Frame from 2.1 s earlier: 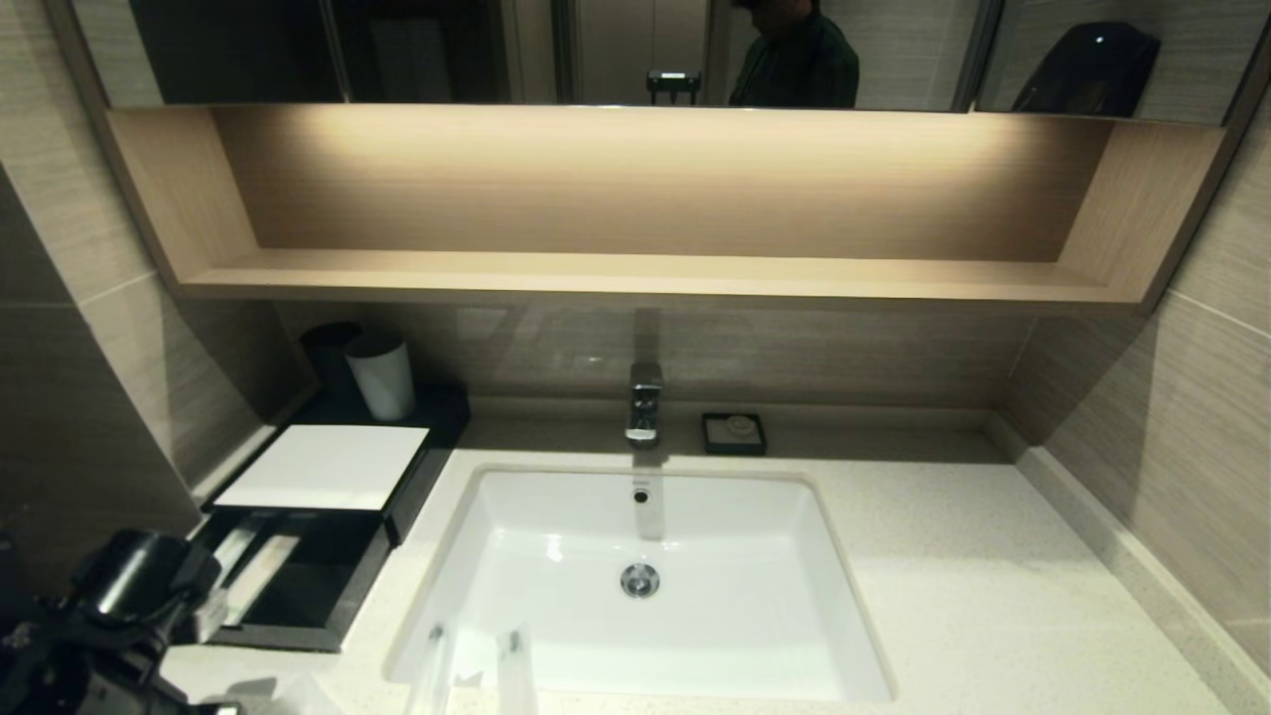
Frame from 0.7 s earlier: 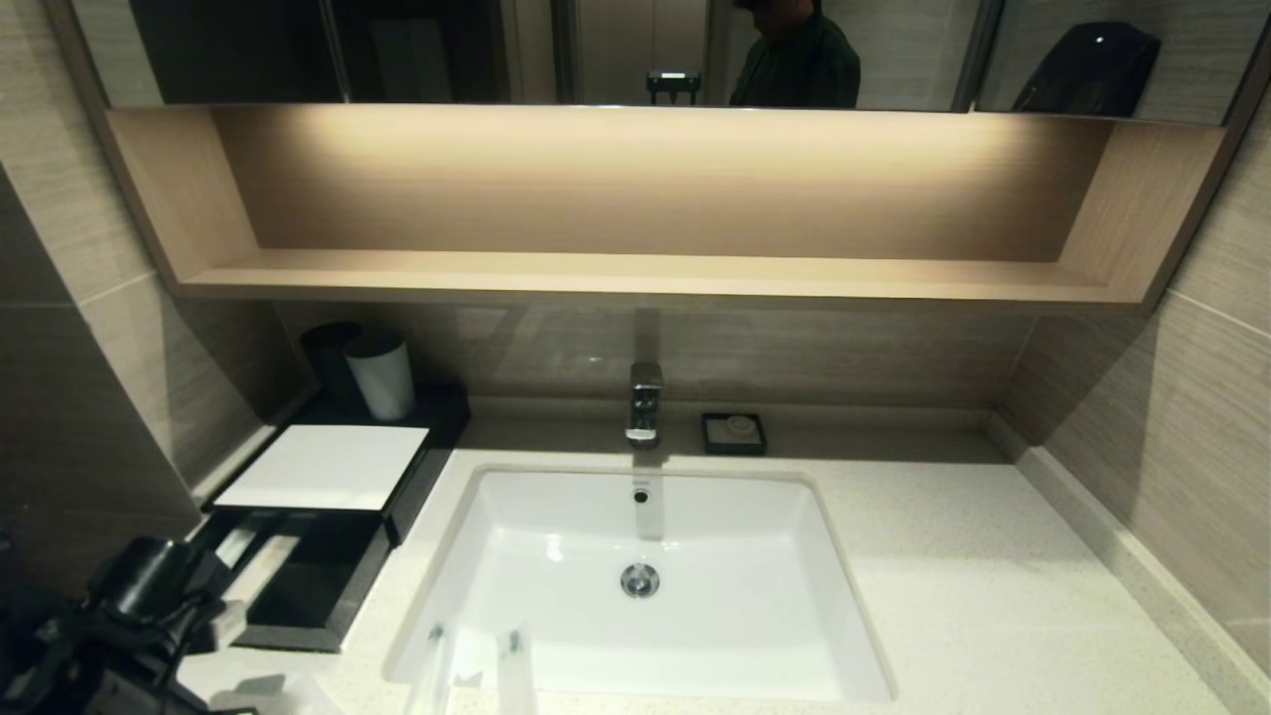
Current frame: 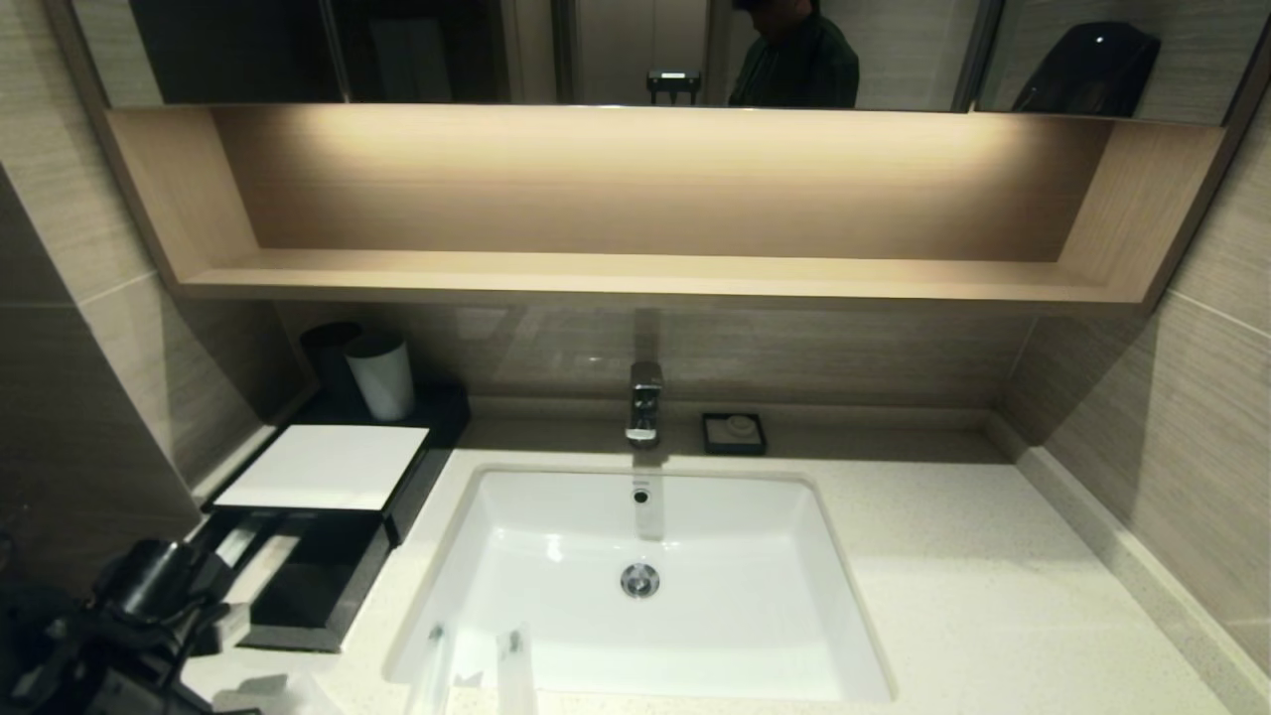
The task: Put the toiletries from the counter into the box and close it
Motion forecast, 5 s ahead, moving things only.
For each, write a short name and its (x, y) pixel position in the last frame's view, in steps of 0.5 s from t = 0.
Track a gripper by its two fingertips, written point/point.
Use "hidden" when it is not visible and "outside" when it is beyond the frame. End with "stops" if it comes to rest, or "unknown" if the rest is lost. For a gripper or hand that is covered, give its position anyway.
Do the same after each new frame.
small white plastic packet: (286, 705) (286, 705) (286, 705) (286, 703) (282, 692) (266, 682) (249, 673) (215, 671) (179, 657) (200, 610) (220, 563)
robot's left gripper: outside outside outside outside outside outside (192, 705)/(196, 705) (157, 682)/(161, 681) (98, 676)/(102, 675) (95, 606)/(99, 605) (156, 565)/(160, 565)

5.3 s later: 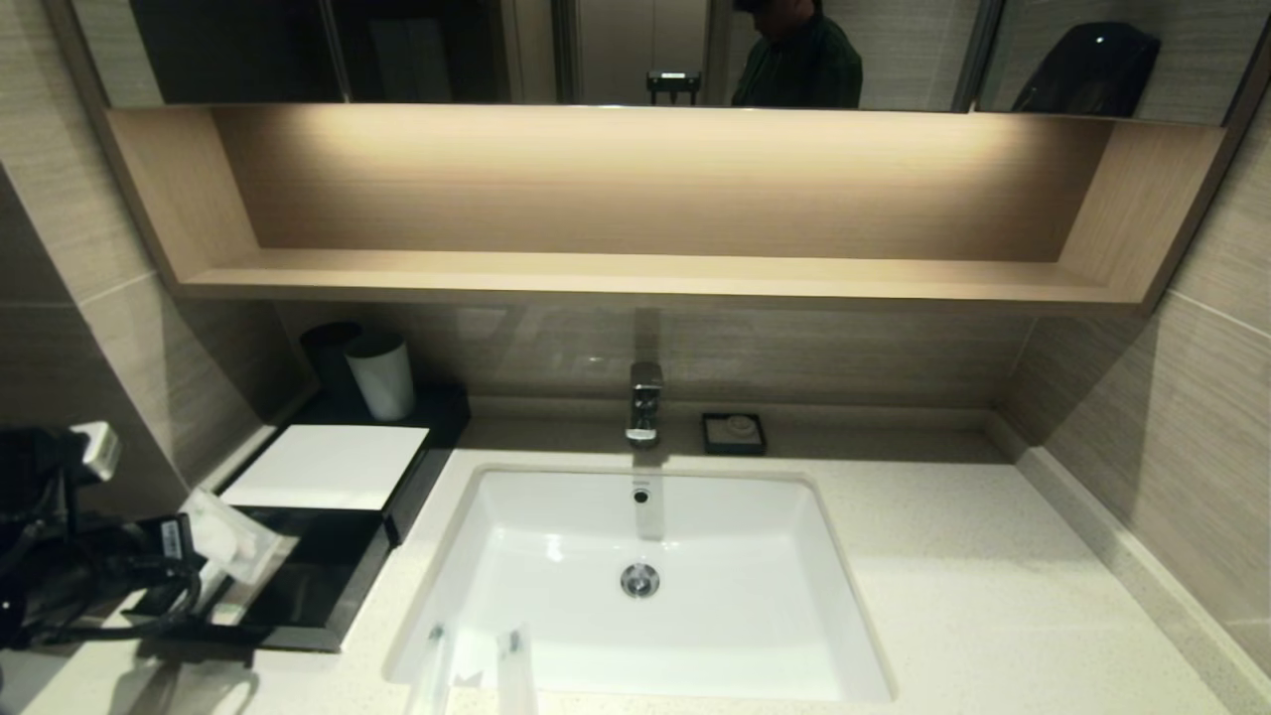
small white plastic packet: (230, 538) (247, 536) (278, 566) (295, 576) (297, 586) stops
robot's left gripper: (179, 546)/(182, 546) (202, 536)/(205, 535) (235, 573)/(237, 572) (259, 583)/(262, 582) (262, 612)/(265, 611) (227, 605)/(292, 588) (204, 582)/(299, 557) (304, 618)/(354, 611) (375, 697)/(378, 696) outside outside

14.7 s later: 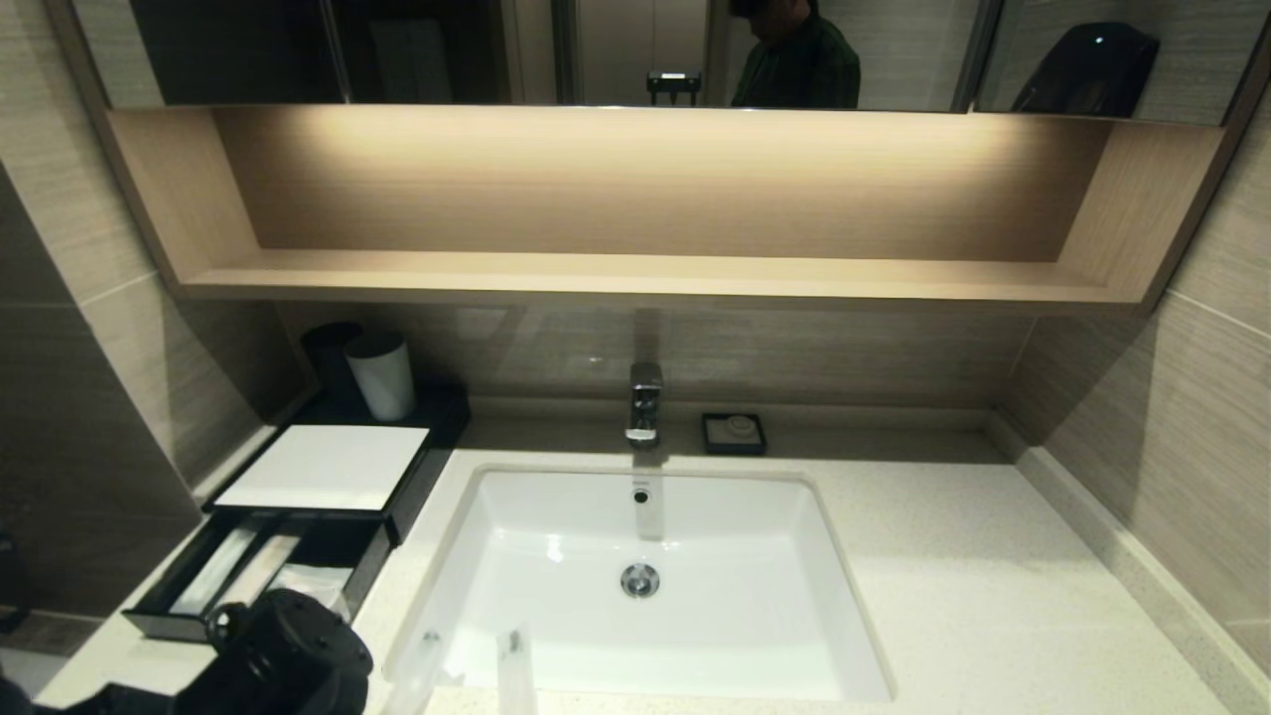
robot's left gripper: outside (363, 711)/(366, 711) (331, 673)/(335, 673) (309, 691)/(312, 691) outside outside outside outside stops

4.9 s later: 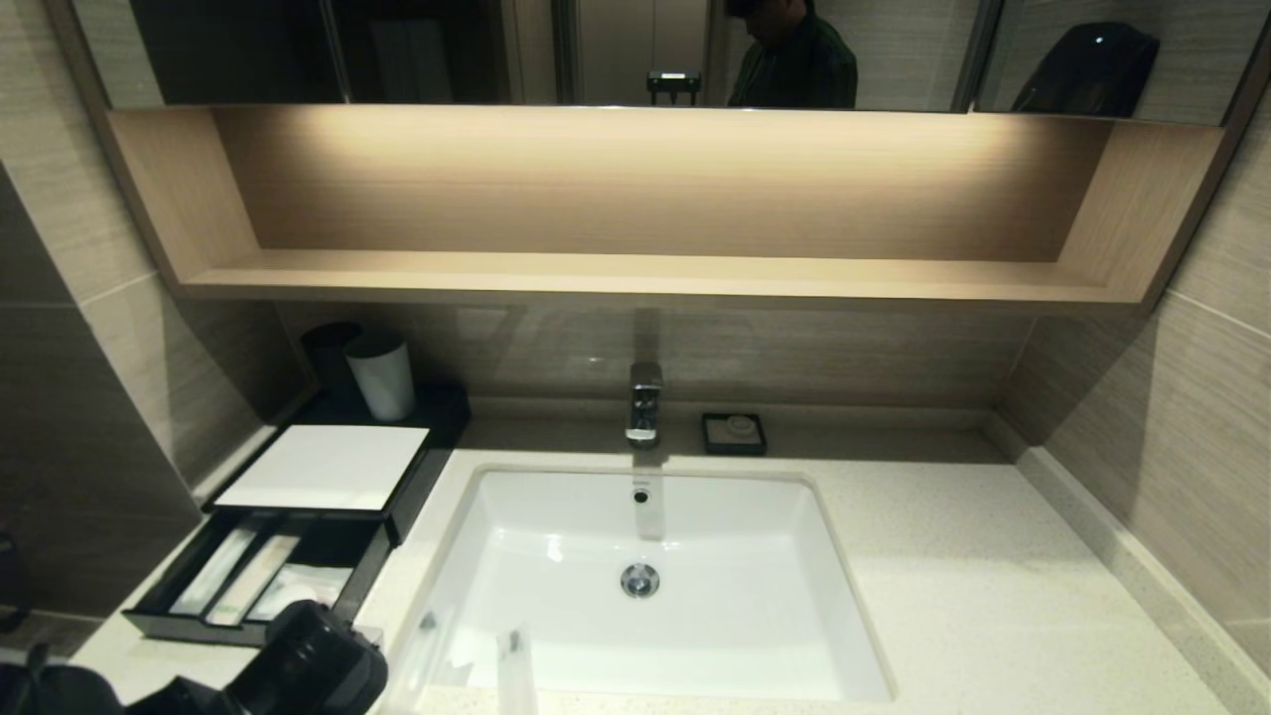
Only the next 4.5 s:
wrapped green toothbrush: (405, 685) (405, 685) (405, 685) (405, 685) (406, 685) (412, 682) (417, 680) (414, 654) (361, 616) (279, 590)
robot's left gripper: outside outside outside outside outside outside outside outside outside (227, 687)/(231, 687)

